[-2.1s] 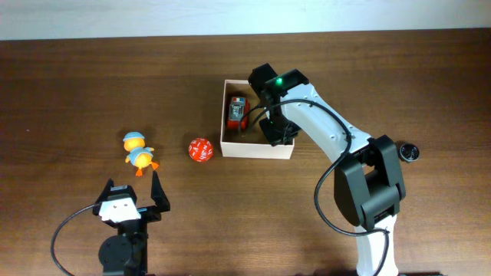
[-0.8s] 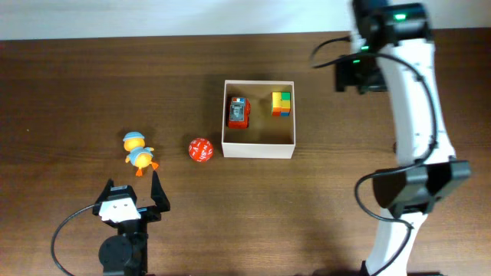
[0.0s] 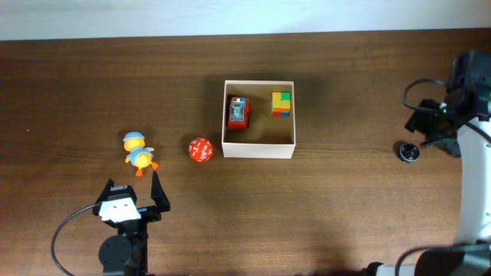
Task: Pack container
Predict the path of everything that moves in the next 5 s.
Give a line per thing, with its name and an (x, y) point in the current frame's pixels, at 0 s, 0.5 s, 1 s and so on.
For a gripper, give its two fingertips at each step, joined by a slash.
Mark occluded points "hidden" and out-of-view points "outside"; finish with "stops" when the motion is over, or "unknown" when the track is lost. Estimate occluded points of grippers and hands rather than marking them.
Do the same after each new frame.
small black round disc: (409, 152) (409, 152) (409, 152) (409, 152) (409, 152) (409, 152) (398, 135) (381, 106) (371, 89) hidden hidden
robot's right gripper: (415, 127)/(443, 143) (413, 133)/(435, 152) (406, 134)/(426, 152) (401, 141)/(420, 158) (401, 141)/(418, 157) (401, 147)/(413, 157) (399, 145)/(409, 154) (396, 114)/(407, 122) (323, 84)/(336, 85) (262, 89)/(275, 86) (252, 102)/(265, 100)

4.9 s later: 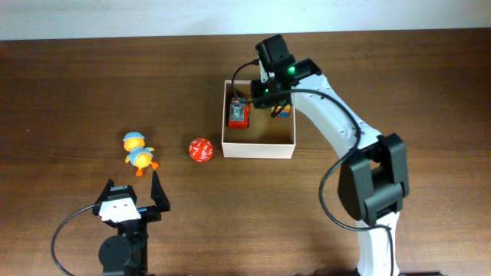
robot's right gripper: (255, 99)/(268, 97) (250, 108)/(262, 106) (252, 108)/(264, 106) (252, 108)/(264, 105) (251, 108)/(265, 105) (250, 108)/(266, 105) (249, 107)/(267, 104) (250, 82)/(270, 79) (326, 50)/(356, 58) (377, 60)/(414, 80) (430, 67)/(463, 93)

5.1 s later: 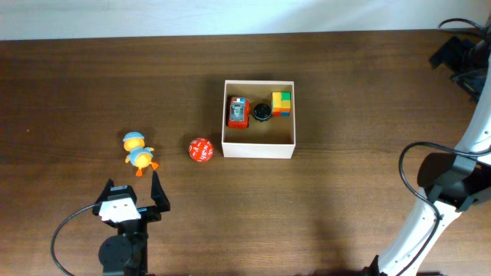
yellow and blue toy duck: (139, 153) (139, 153) (139, 153) (139, 153) (139, 153) (140, 153) (155, 143) (191, 118) (227, 93) (236, 104) (246, 115)
robot's left gripper: (113, 179)/(154, 172) (121, 177)/(161, 172) (123, 135)/(163, 129) (150, 141)/(184, 134) (130, 158)/(158, 139) (135, 167)/(157, 152) (147, 162)/(147, 162) (140, 120)/(140, 120) (212, 96)/(212, 96) (254, 113)/(254, 113) (254, 127)/(254, 127)

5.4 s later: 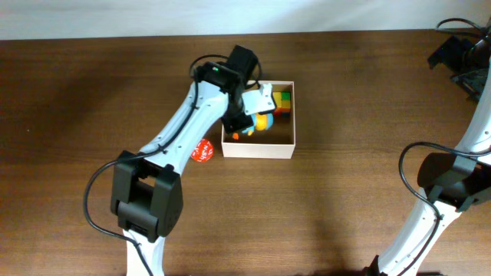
yellow and blue toy duck: (253, 123) (252, 123) (249, 127) (250, 123) (253, 117) (254, 111) (253, 114) (251, 123) (255, 128) (249, 133) (249, 133)
robot's left gripper: (239, 124)/(239, 124) (238, 127)/(238, 127) (236, 131)/(236, 131) (238, 121)/(238, 121) (238, 114)/(238, 114) (242, 107)/(242, 107) (238, 117)/(238, 117) (239, 120)/(239, 120) (240, 125)/(242, 128) (235, 113)/(247, 140) (202, 97)/(228, 123)

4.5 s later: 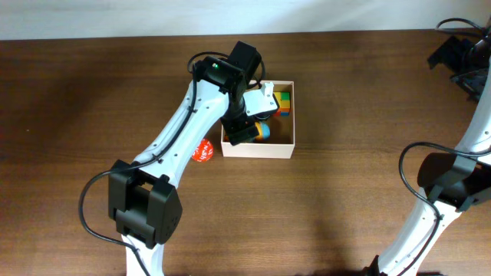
red ball with white markings: (201, 150) (201, 150) (201, 150) (201, 150) (201, 150) (201, 150) (201, 150) (201, 147) (199, 131) (204, 115) (240, 117)
robot's left gripper: (235, 113)/(247, 140) (202, 97)/(228, 123) (160, 112)/(195, 115) (177, 141)/(211, 144) (180, 148)/(212, 151) (181, 148)/(213, 151) (188, 149)/(209, 151) (194, 148)/(206, 149) (194, 131)/(207, 133) (189, 102)/(203, 103) (237, 100)/(248, 105)

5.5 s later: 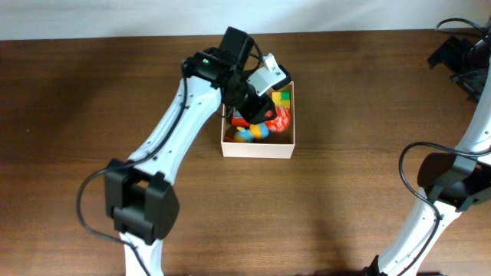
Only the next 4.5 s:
red ball with white markings: (277, 119) (278, 128) stops
robot's left gripper: (267, 108)/(275, 117) (264, 113)/(277, 129) (227, 75)/(254, 93) (128, 72)/(167, 72) (119, 75)/(158, 72) (119, 71)/(159, 68) (98, 46)/(147, 45) (109, 127)/(156, 127) (121, 164)/(164, 165) (120, 175)/(161, 174)

